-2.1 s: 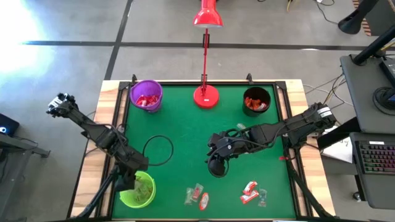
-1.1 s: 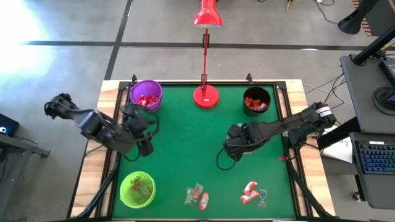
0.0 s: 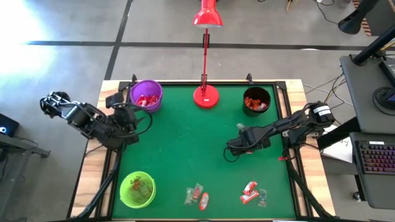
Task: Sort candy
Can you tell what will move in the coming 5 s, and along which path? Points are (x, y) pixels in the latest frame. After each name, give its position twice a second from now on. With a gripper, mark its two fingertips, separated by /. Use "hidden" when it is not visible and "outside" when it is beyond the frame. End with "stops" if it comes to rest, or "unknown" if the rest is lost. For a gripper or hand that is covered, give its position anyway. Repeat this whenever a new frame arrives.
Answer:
red candy packet: (248, 149) (248, 149) hidden hidden hidden (237, 126) hidden hidden (237, 81) (227, 79) (211, 82)
robot's left gripper: (142, 110)/(144, 116) (139, 110)/(141, 116) (139, 110)/(141, 115) (138, 109)/(140, 115) (136, 108)/(139, 114) (135, 101)/(138, 107) (123, 81)/(129, 85) (114, 72)/(121, 75) (121, 80)/(127, 83) (122, 83)/(130, 86) (149, 94)/(154, 98)
robot's right gripper: (245, 148)/(252, 147) (248, 148)/(254, 146) (250, 147)/(251, 147) (247, 146)/(247, 146) (242, 144)/(242, 144) (241, 126)/(241, 126) (249, 104)/(249, 104) (254, 94)/(255, 94) (238, 88)/(238, 88) (226, 82)/(227, 82) (211, 86)/(211, 85)

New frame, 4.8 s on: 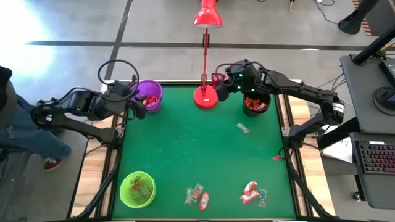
red candy packet: (218, 80) (200, 85) (186, 86) (182, 85) (181, 84) (182, 84) (183, 84) (183, 83) (181, 83) (159, 79) hidden
robot's left gripper: (140, 91)/(146, 95) (161, 97)/(165, 102) (170, 89)/(172, 93) (176, 88)/(178, 92) (180, 81)/(183, 85) (184, 83)/(184, 84) (185, 84)/(185, 84) (184, 82)/(184, 82) (183, 82)/(183, 82) (158, 78)/(158, 78) (140, 82)/(140, 82)
robot's right gripper: (218, 85)/(218, 85) (200, 89)/(201, 89) (186, 90)/(186, 89) (184, 89)/(184, 89) (184, 89)/(184, 89) (185, 90)/(185, 90) (186, 90)/(186, 90) (185, 88)/(185, 88) (184, 91)/(186, 86) (201, 94)/(204, 89) (210, 100)/(212, 95)

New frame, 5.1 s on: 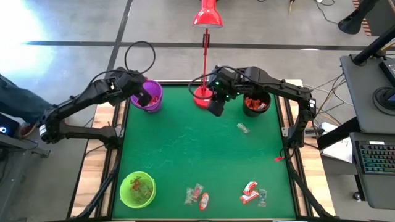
small red and white candy: (250, 187) (250, 187) (250, 187) hidden hidden hidden hidden hidden hidden (257, 134) (265, 105)
robot's left gripper: (140, 82)/(140, 83) (139, 81)/(143, 85) (146, 85)/(150, 89) (145, 89)/(148, 94) (146, 87)/(149, 91) (148, 87)/(151, 91) (148, 87)/(151, 91) (148, 87)/(151, 91) (148, 87)/(151, 91) (149, 84)/(153, 88) (152, 82)/(156, 86)
robot's right gripper: (212, 101)/(214, 96) (225, 108)/(228, 104) (234, 128)/(238, 124) (251, 155)/(256, 151) (249, 182)/(256, 181) (248, 187)/(255, 186) (250, 188)/(254, 187) (253, 186)/(253, 186) (251, 172)/(251, 172) (255, 138)/(255, 138) (264, 110)/(264, 110)

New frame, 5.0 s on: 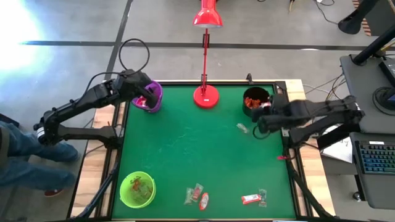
small red and white candy: (265, 105) (254, 103) (248, 101) (249, 101) (250, 102) (252, 104) hidden hidden hidden (252, 105) (252, 105)
robot's left gripper: (152, 82)/(156, 86) (160, 81)/(164, 85) (160, 78)/(164, 82) (157, 76)/(161, 80) (155, 73)/(159, 78) (143, 62)/(149, 66) (139, 63)/(145, 67) (139, 65)/(144, 70) stops
robot's right gripper: (264, 110)/(264, 110) (270, 95)/(270, 95) (266, 89)/(267, 89) (262, 89)/(264, 88) (254, 88)/(256, 87) (254, 86)/(256, 86) (247, 95)/(249, 94) (241, 113)/(242, 113) (236, 127)/(238, 126) (214, 139)/(216, 138) (210, 138)/(212, 137)

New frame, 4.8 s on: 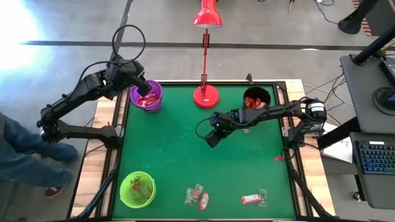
robot's right gripper: (210, 139)/(211, 138) (215, 136)/(216, 135) (213, 135)/(214, 134) (213, 135)/(214, 134) (210, 132)/(212, 131) (205, 132)/(206, 131) (205, 134)/(206, 133) (204, 132)/(206, 131) (205, 131)/(206, 130) (203, 134)/(210, 130) (200, 133)/(208, 129)

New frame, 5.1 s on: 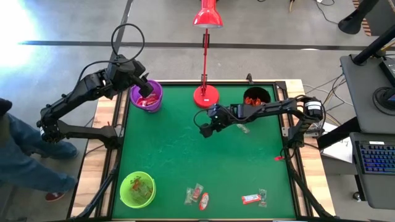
robot's right gripper: (200, 132)/(208, 128) (198, 130)/(206, 126) (199, 129)/(206, 124) (197, 125)/(205, 121) (220, 134)/(226, 128) (236, 135)/(242, 128) (241, 134)/(247, 127) (245, 133)/(251, 126) (245, 134)/(249, 130) (247, 134)/(247, 134) (230, 127)/(230, 127)

